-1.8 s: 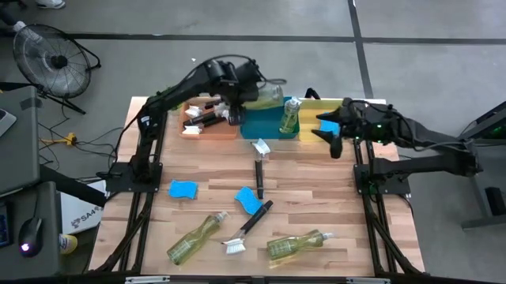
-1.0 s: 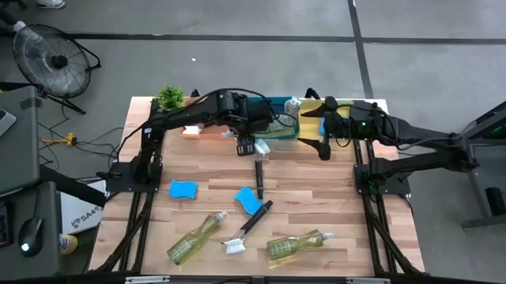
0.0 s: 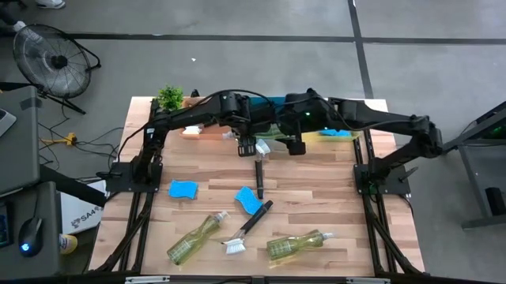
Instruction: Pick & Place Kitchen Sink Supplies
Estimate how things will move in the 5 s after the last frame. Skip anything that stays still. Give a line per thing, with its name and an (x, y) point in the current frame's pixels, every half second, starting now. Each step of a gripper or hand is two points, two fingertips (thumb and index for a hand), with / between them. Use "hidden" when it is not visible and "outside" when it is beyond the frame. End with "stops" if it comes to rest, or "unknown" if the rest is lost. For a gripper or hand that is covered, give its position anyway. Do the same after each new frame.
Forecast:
green dish soap bottle: (266, 130) (267, 130) (269, 128) (272, 123) (277, 108) (283, 85) (299, 62) (303, 52) (311, 51) (291, 60) (289, 59)
robot's left gripper: (250, 127)/(251, 138) (251, 127)/(253, 138) (254, 126)/(256, 137) (254, 114)/(259, 135) (234, 85)/(245, 106) (221, 43)/(240, 63) (241, 34)/(252, 59) (259, 32)/(265, 60) (283, 30)/(281, 62) (286, 30)/(282, 62) (284, 33)/(283, 49)
robot's right gripper: (275, 140)/(274, 117) (278, 137)/(277, 119) (280, 136)/(279, 120) (284, 134)/(285, 118) (285, 123)/(289, 108) (291, 98)/(298, 80) (303, 80)/(313, 62) (310, 73)/(320, 52) (317, 74)/(325, 51) (297, 84)/(304, 62) (298, 82)/(304, 61)

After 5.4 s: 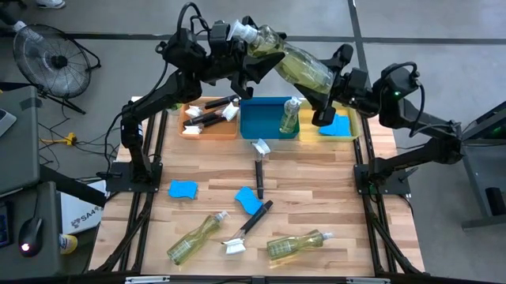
green dish soap bottle: (289, 59) (287, 60) (278, 62) (273, 60) (275, 70) (269, 72) (271, 78) (274, 85) (278, 88) (283, 92) (284, 94)
hand on the left: outside outside outside outside (258, 272)/(253, 267) (254, 264)/(252, 252) (257, 260)/(255, 248) (263, 257)/(259, 246) (268, 260)/(263, 250) (274, 265)/(269, 255) (277, 268)/(271, 259)
robot's left gripper: (285, 36)/(284, 52) (289, 36)/(290, 51) (284, 41)/(289, 53) (281, 47)/(285, 57) (284, 56)/(287, 65) (278, 57)/(280, 65) (283, 70)/(284, 77) (286, 75)/(287, 81) (288, 78)/(288, 85) (294, 82)/(295, 88) (294, 83)/(296, 90)
robot's right gripper: (297, 82)/(303, 61) (297, 82)/(311, 55) (311, 84)/(328, 60) (301, 89)/(315, 66) (290, 69)/(301, 50) (284, 63)/(296, 48) (299, 54)/(314, 40) (303, 54)/(320, 41) stops

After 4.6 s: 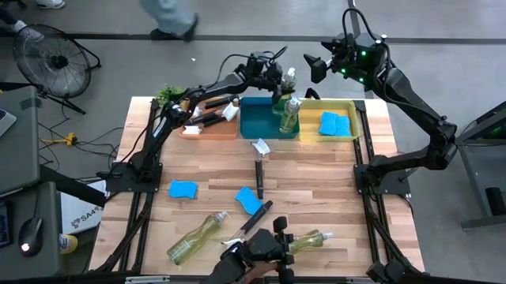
black floor fan: (55, 65) (55, 65) (55, 65) (53, 63) (51, 62) (47, 58) (47, 58) (47, 58) stops
hand on the left: (276, 266)/(270, 256) (277, 269)/(271, 259) (279, 272)/(273, 262) (280, 275)/(274, 264) (282, 277)/(275, 265) (283, 277)/(276, 265) (283, 278)/(277, 267) outside outside outside outside
robot's left gripper: (294, 83)/(295, 89) (294, 82)/(296, 90) (295, 85)/(297, 93) (295, 85)/(298, 95) (296, 84)/(299, 95) (299, 80)/(301, 92) (301, 74)/(302, 87) (300, 60)/(301, 75) (282, 55)/(285, 69) (265, 105)/(278, 112) (259, 142)/(276, 144)
robot's right gripper: (304, 55)/(321, 43) (304, 55)/(321, 43) (304, 56)/(321, 45) (304, 56)/(321, 45) (304, 57)/(320, 45) (304, 57)/(320, 45) (304, 57)/(320, 45) (302, 59)/(318, 47) (314, 58)/(330, 44) (323, 72)/(338, 59) (326, 79)/(341, 66)

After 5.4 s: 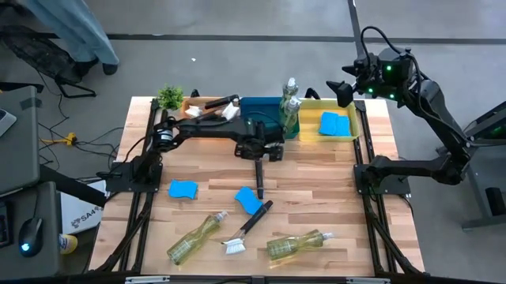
black-handled dish brush: (259, 167) (259, 167) (259, 167) (258, 167) (257, 167) (253, 162) (238, 134) (223, 124) (209, 114) (208, 119) (209, 122)
blue sponge: (248, 200) (248, 200) (248, 200) (244, 201) (237, 202) stops
robot's left gripper: (255, 159)/(271, 160) (250, 167)/(265, 167) (252, 165)/(264, 165) (255, 165)/(261, 165) (254, 167)/(258, 168) (256, 164)/(259, 166) (238, 125)/(240, 129) (219, 101)/(221, 105) (209, 111)/(209, 115) (208, 117)/(208, 121) (211, 119)/(210, 123)
robot's right gripper: (326, 83)/(341, 69) (327, 83)/(341, 69) (327, 83)/(341, 69) (327, 83)/(341, 69) (327, 85)/(341, 70) (327, 84)/(342, 70) (323, 71)/(338, 59) (314, 64)/(330, 55) stops

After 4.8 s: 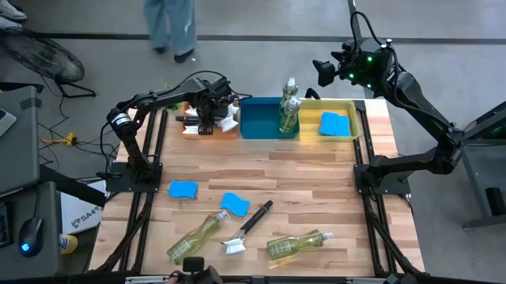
robot's left gripper: (210, 119)/(210, 123) (211, 120)/(211, 124) (209, 123)/(209, 128) (210, 118)/(210, 129) (213, 115)/(217, 127) (225, 131)/(231, 143) (234, 158)/(242, 169) (237, 189)/(249, 201) (239, 220)/(253, 232) (238, 226)/(251, 238) (234, 222)/(246, 233)
robot's right gripper: (313, 61)/(331, 53) (312, 63)/(329, 54) (310, 65)/(326, 55) (309, 71)/(325, 60) (306, 77)/(318, 63) (311, 88)/(321, 71) (319, 94)/(328, 76) stops

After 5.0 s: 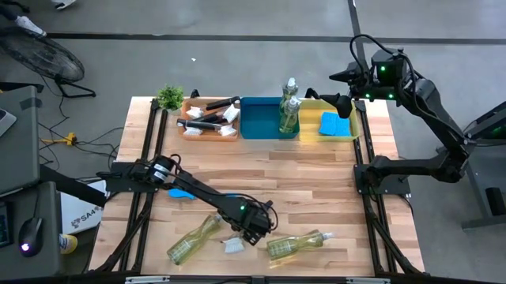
black-handled dish brush: (246, 228) (244, 225) (242, 223) (242, 224) (242, 225) (244, 215) (246, 187) (247, 152) (240, 123) (221, 93) (208, 89)
hand on the left: outside outside outside outside outside outside outside outside outside (185, 279)/(177, 264) (168, 271)/(167, 252)
robot's left gripper: (234, 222)/(246, 233) (235, 221)/(243, 229) (236, 223)/(241, 228) (235, 226)/(240, 231) (235, 226)/(239, 231) (237, 216)/(242, 222) (241, 184)/(244, 190) (243, 152)/(245, 158) (235, 121)/(236, 127) (213, 91)/(215, 97) (204, 87)/(205, 93)
robot's right gripper: (320, 96)/(329, 78) (320, 97)/(329, 78) (320, 98)/(329, 79) (320, 98)/(329, 79) (321, 99)/(329, 80) (321, 99)/(329, 80) (321, 100)/(329, 80) (323, 96)/(333, 77) (324, 89)/(337, 72) (321, 81)/(336, 67) (315, 80)/(330, 67)

